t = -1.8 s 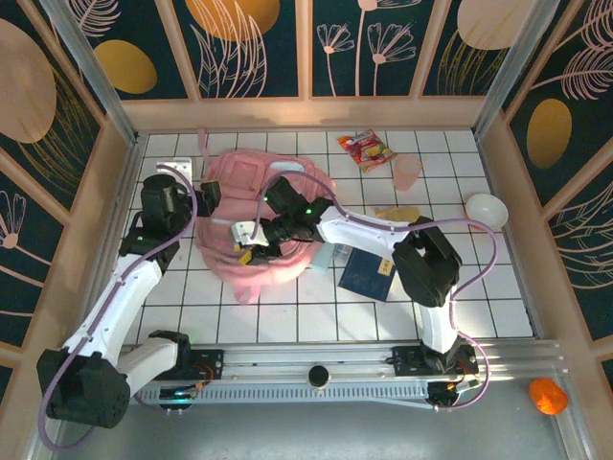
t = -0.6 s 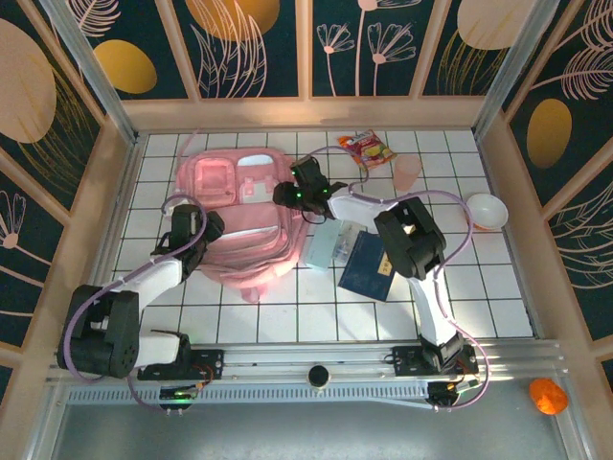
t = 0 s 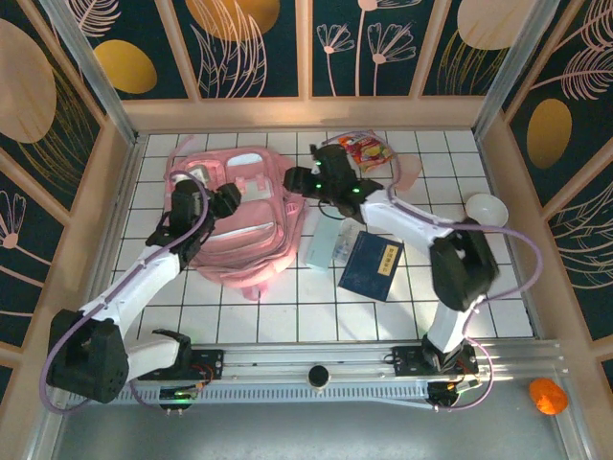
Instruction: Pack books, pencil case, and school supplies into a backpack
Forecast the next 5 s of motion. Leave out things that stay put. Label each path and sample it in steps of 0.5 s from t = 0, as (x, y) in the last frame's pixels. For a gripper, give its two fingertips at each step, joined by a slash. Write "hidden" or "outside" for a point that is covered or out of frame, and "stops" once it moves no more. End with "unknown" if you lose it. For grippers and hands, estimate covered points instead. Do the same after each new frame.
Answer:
dark blue book: (371, 266) (371, 266) (371, 266) (371, 266) (370, 266) (368, 266) (365, 267) (362, 264) (359, 261) stops
light blue pencil case: (327, 240) (327, 240) (327, 240) (324, 239) (321, 238) (316, 237) (315, 236) stops
small clear plastic packet: (348, 241) (348, 241) hidden hidden hidden hidden hidden hidden (348, 228) stops
robot's left gripper: (218, 195)/(233, 189) (296, 212)/(311, 211) (346, 232)/(361, 234) (355, 244)/(369, 248) (355, 250)/(370, 254) (350, 247)/(365, 251) (361, 259)/(374, 263) (343, 248)/(358, 253) (335, 240)/(350, 245) (338, 250)/(351, 256) (344, 240)/(357, 244)
robot's right gripper: (288, 177)/(304, 178) (379, 208)/(395, 215) (408, 240)/(421, 251) (391, 255)/(402, 264) (391, 257)/(400, 263) (389, 260)/(394, 264) (387, 261)/(391, 264) (390, 266)/(395, 270) (381, 264)/(387, 269) stops

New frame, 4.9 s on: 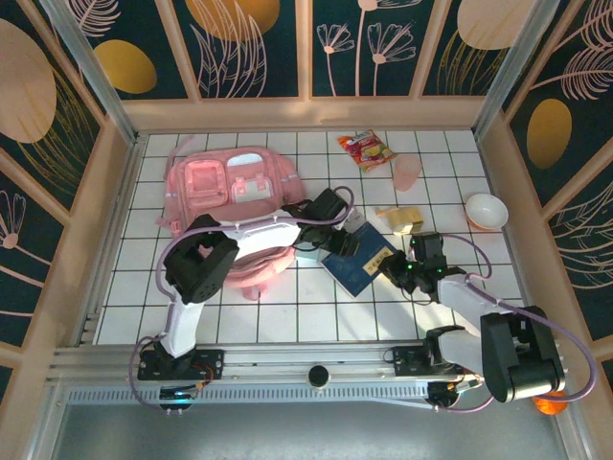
dark blue book: (360, 259) (361, 256) (353, 242) (340, 224) (328, 208) (326, 203) (322, 214) (308, 237) (307, 237) (321, 223) (328, 217)
robot's left gripper: (341, 245)/(353, 249) (355, 243)/(365, 247) (345, 234)/(347, 235) (312, 202)/(314, 204) (300, 198)/(301, 199) (303, 196)/(303, 198) (283, 188)/(298, 209) (275, 207)/(285, 236) (285, 231)/(285, 232) (292, 217)/(293, 218) (294, 221)/(294, 223)
robot's right gripper: (380, 266)/(384, 269) (381, 266)/(385, 269) (386, 239)/(397, 247) (379, 206)/(396, 201) (343, 215)/(356, 198) (340, 217)/(343, 205) (345, 209)/(346, 208) (317, 246)/(318, 244) (319, 239)/(324, 227) (350, 243)/(363, 221) (360, 229)/(377, 208)

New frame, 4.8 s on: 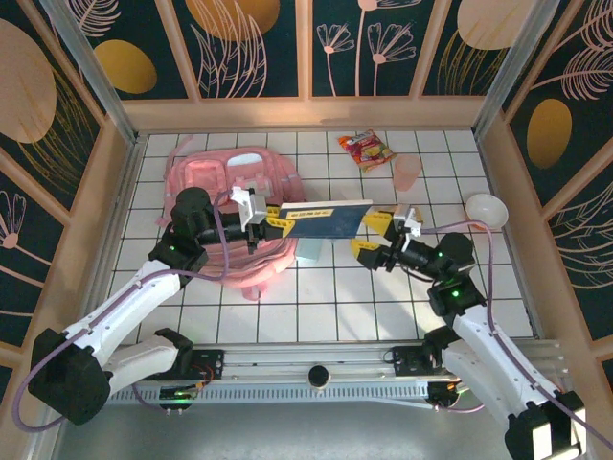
pink backpack: (236, 214) (236, 214) (236, 214) (236, 214) (236, 214) (236, 214) (232, 209) (243, 209) (249, 209) stops
dark blue book: (324, 219) (335, 212) (346, 206) (357, 204) (361, 205) (360, 206) (359, 206) (344, 213) (319, 215) (289, 211) hidden
robot's left gripper: (293, 218)/(293, 220) (296, 225)/(296, 227) (284, 195)/(295, 218) (246, 207)/(262, 231) (246, 215)/(262, 240) (246, 216)/(263, 242) (244, 226)/(257, 244) (249, 187)/(249, 187) (254, 177)/(254, 177) (256, 177)/(256, 177) (259, 177)/(259, 177)
robot's right gripper: (353, 238)/(365, 217) (353, 241)/(367, 213) (362, 224)/(363, 222) (381, 218)/(382, 218) (380, 219)/(381, 218) (379, 219)/(380, 219) (379, 219)/(380, 219) (374, 219)/(375, 219) (329, 244)/(330, 245) (298, 228)/(298, 229) (275, 205)/(275, 207)

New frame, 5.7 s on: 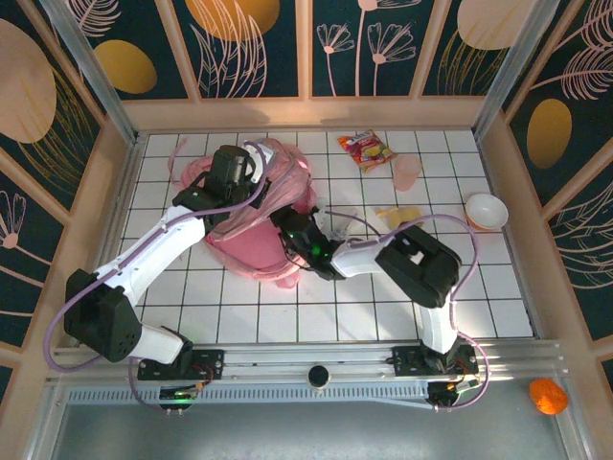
pink backpack: (251, 206) (252, 206) (253, 205) (255, 205) (255, 205) (255, 205) (255, 203) (269, 195) (293, 182) (299, 178) (298, 179)
robot's left gripper: (259, 176)/(259, 176) (258, 193)/(268, 199) (201, 187)/(228, 187) (188, 197)/(213, 191) (192, 199)/(215, 193) (193, 200)/(216, 193) (195, 201)/(217, 195) (201, 205)/(223, 201) (210, 217)/(229, 219) (220, 205)/(237, 214) (226, 202)/(240, 210)
robot's right gripper: (275, 210)/(283, 225) (299, 217)/(311, 229) (261, 237)/(281, 220) (256, 266)/(263, 239) (258, 271)/(261, 242) (266, 273)/(268, 241) (272, 266)/(271, 249) (295, 225)/(295, 222) (323, 205)/(324, 202) stops

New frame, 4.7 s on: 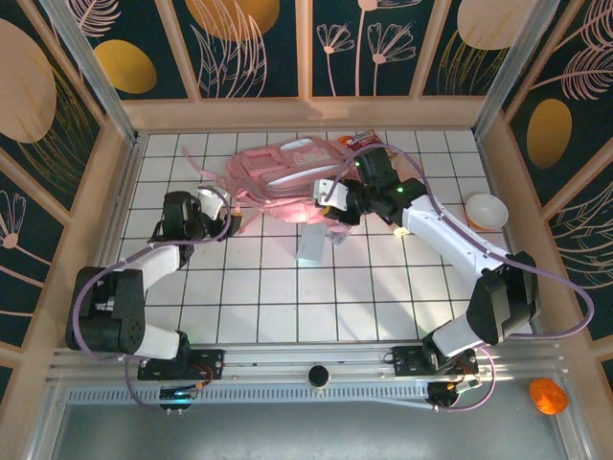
pink backpack: (299, 178) (298, 179) (290, 178) (271, 177) (254, 177) (247, 182) (247, 183) (247, 184) (249, 184) (253, 185) (259, 195)
light blue pencil case: (312, 233) (312, 233) (312, 233) (312, 233) (312, 233) (312, 233) (319, 230) (328, 227) (333, 224) (336, 222) (340, 223)
small clear plastic packet: (346, 227) (346, 227) (346, 227) (346, 227) hidden (346, 227) hidden hidden hidden (355, 225) (360, 225)
robot's left gripper: (222, 206)/(239, 215) (228, 201)/(240, 208) (237, 204)/(237, 205) (236, 211)/(236, 212) (240, 215)/(240, 215) (221, 220)/(222, 220) (206, 222)/(207, 222) (213, 223)/(213, 223) (226, 230)/(227, 230) (238, 235)/(238, 235) (254, 235)/(266, 238)
robot's right gripper: (323, 207)/(323, 203) (322, 206)/(323, 203) (321, 203)/(322, 199) (293, 204)/(294, 200) (267, 212)/(269, 209) (269, 224)/(283, 213) (277, 243)/(288, 242) (300, 231)/(314, 231) (266, 238)/(278, 221) (267, 228)/(267, 227) (273, 234)/(273, 234)

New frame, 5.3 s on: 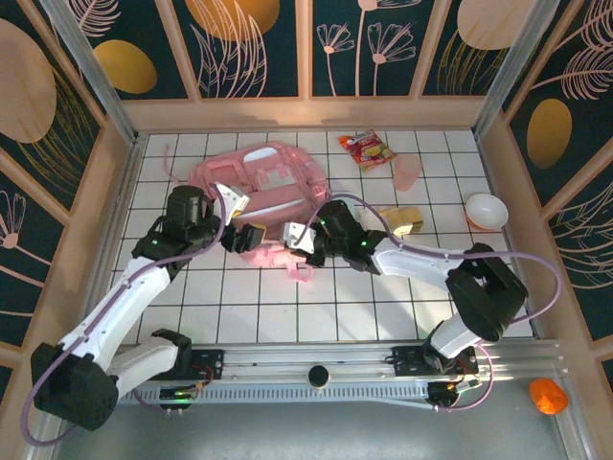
robot's left gripper: (242, 212)/(263, 228) (251, 223)/(261, 250) (259, 244)/(260, 248) (265, 244)/(265, 244) (266, 244)/(266, 244) (266, 242)/(266, 243) (265, 242)/(265, 242) (265, 241)/(266, 241) (266, 241)/(266, 241) (265, 240)/(265, 240) (257, 240)/(258, 241)
robot's right gripper: (289, 244)/(289, 244) (299, 251)/(299, 250) (299, 249)/(299, 248) (280, 239)/(291, 231) (277, 247)/(288, 247) (285, 244)/(289, 244) (281, 244)/(292, 243) (286, 243)/(292, 243) (292, 242)/(299, 242) (291, 240)/(291, 240) (305, 242)/(305, 242)

